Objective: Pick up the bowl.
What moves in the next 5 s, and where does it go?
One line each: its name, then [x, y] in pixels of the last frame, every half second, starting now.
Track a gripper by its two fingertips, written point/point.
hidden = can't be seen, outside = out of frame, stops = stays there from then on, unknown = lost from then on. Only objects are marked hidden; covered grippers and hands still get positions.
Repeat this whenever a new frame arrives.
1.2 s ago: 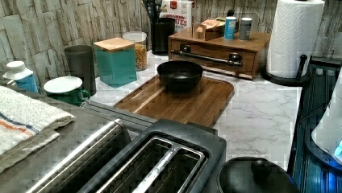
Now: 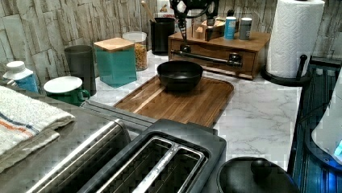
black bowl: [180, 76] [180, 76] [180, 76] [180, 76] [180, 76] [180, 74] [177, 75] [155, 49] [141, 32] [139, 29] [138, 26]
robot gripper: [185, 42]/[209, 36] [189, 55]/[216, 55] [191, 72]/[217, 73] [193, 78]/[219, 81] [196, 78]/[210, 82] [199, 75]/[205, 77] [197, 73]/[201, 74] [174, 43]/[178, 44] [159, 24]/[164, 25] [158, 21]/[163, 22] [157, 18]/[161, 19]

